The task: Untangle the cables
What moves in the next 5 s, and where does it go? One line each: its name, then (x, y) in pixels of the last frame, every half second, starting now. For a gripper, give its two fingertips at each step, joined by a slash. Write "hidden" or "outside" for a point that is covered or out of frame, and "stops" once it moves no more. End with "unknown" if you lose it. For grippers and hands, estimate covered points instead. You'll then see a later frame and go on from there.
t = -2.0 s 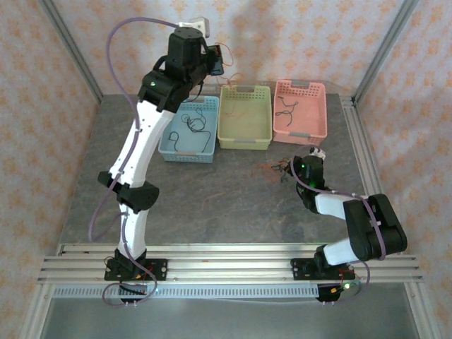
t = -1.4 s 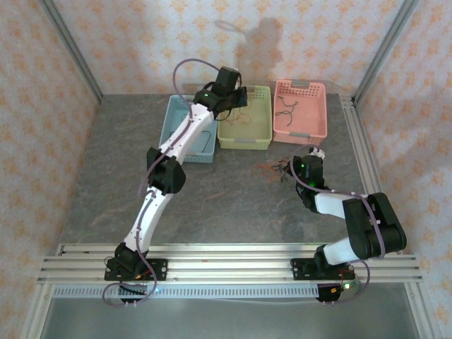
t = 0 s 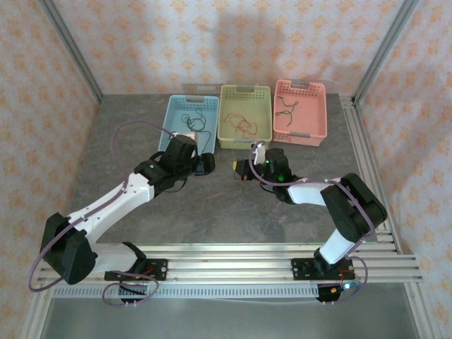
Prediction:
black cable: (245, 169) (254, 165) (268, 165) stops
robot's left gripper: (193, 161)/(211, 160) (195, 164)/(213, 163) (231, 167)/(246, 170) (239, 175)/(248, 177) (243, 176)/(243, 176) (240, 174)/(241, 174) (239, 170)/(249, 173) (239, 179)/(239, 179) (228, 170)/(228, 170) (226, 169)/(226, 169) (222, 167)/(222, 167)
robot's right gripper: (235, 163)/(235, 163) (253, 156)/(253, 156) (278, 154)/(278, 154) stops

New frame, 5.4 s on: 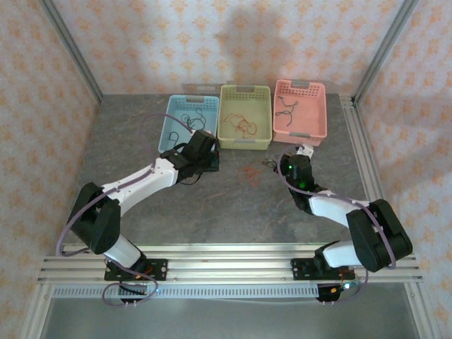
orange cable: (252, 174) (252, 174) (252, 174) (252, 174) (246, 173) (229, 165) (209, 156) (193, 144) (197, 129) (222, 126) (241, 124)
robot's left gripper: (213, 160)/(213, 160) (223, 159)/(223, 159) (241, 175)/(252, 177) (240, 174)/(246, 175) (234, 176)/(234, 176) (227, 159)/(227, 159) (196, 148)/(196, 148) (176, 131)/(176, 131) (192, 94)/(192, 94) (228, 60)/(228, 60) (234, 112)/(248, 111)

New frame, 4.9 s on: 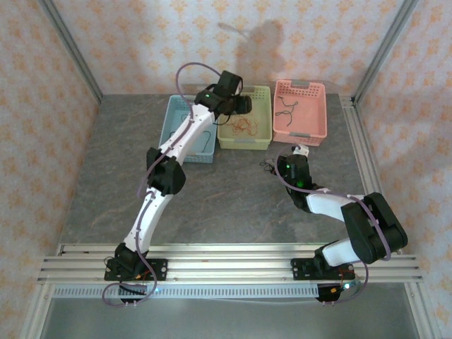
black cable: (269, 167) (268, 166) (247, 168) (239, 171) (250, 168) (254, 165) (254, 165) (254, 165) (254, 165) (251, 162) (241, 161)
robot's left gripper: (235, 105)/(247, 104) (229, 111)/(244, 111) (193, 161)/(209, 160) (190, 168)/(206, 167) (216, 170)/(230, 171) (229, 172)/(242, 174) (238, 162)/(251, 164) (239, 163)/(248, 164) (243, 165)/(245, 165) (236, 166)/(236, 166) (200, 162)/(200, 162)
robot's right gripper: (281, 158)/(281, 158) (279, 158)/(279, 158) (245, 160)/(245, 160) (242, 161)/(242, 161) (264, 159)/(264, 159) (271, 158)/(271, 158) stops

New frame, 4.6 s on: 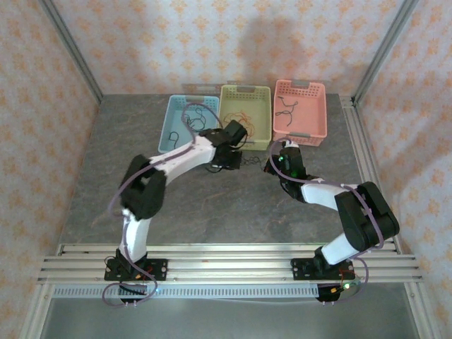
black cable: (251, 161) (238, 161) (232, 159) (229, 157) (226, 140) (211, 139) (156, 150) (182, 119) (174, 108) (167, 96) (163, 93)
robot's left gripper: (231, 165)/(231, 165) (191, 160)/(191, 160) (179, 157)/(179, 157) (178, 156)/(178, 156) (179, 121)/(179, 121) (163, 106)/(163, 106) (161, 84)/(161, 84) (153, 54)/(153, 54) (149, 32)/(149, 32) (140, 12)/(140, 12) (112, 11)/(112, 11)

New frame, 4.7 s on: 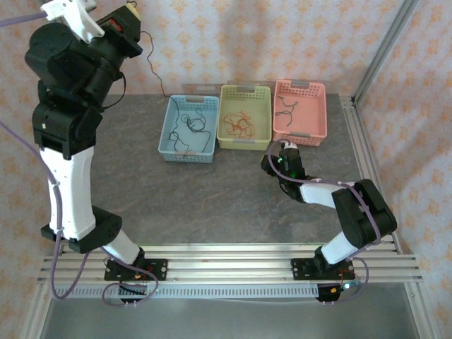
black cable: (164, 92) (162, 93) (167, 102) (191, 140) (194, 158) (194, 162) (192, 152) (190, 136) (190, 139) (191, 143) (191, 144)
robot's left gripper: (128, 7)/(128, 7) (117, 5)/(117, 5) (127, 23)/(127, 23) (182, 102)/(182, 102) (179, 111)/(179, 111) (178, 115)/(178, 115) (167, 117)/(167, 117) (160, 96)/(160, 96) (172, 108)/(172, 108) (171, 134)/(187, 128) (135, 144)/(156, 135)
robot's right gripper: (266, 159)/(274, 161) (265, 159)/(273, 162) (265, 160)/(273, 163) (243, 161)/(253, 160) (207, 166)/(216, 153) (194, 175)/(199, 164) (192, 151)/(192, 151) (190, 93)/(190, 93) (188, 110)/(198, 106) (212, 125)/(225, 119) (265, 142)/(281, 140)

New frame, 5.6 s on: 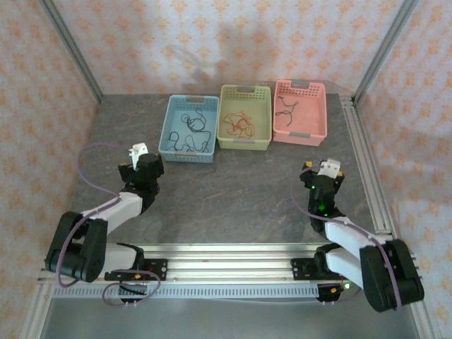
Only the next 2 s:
robot's left gripper: (126, 163)/(151, 157) (130, 160)/(155, 156) (136, 158)/(161, 156) stops
robot's right gripper: (312, 164)/(333, 170) (310, 162)/(331, 168) (314, 150)/(337, 159) (313, 152)/(336, 160) (310, 152)/(333, 160)

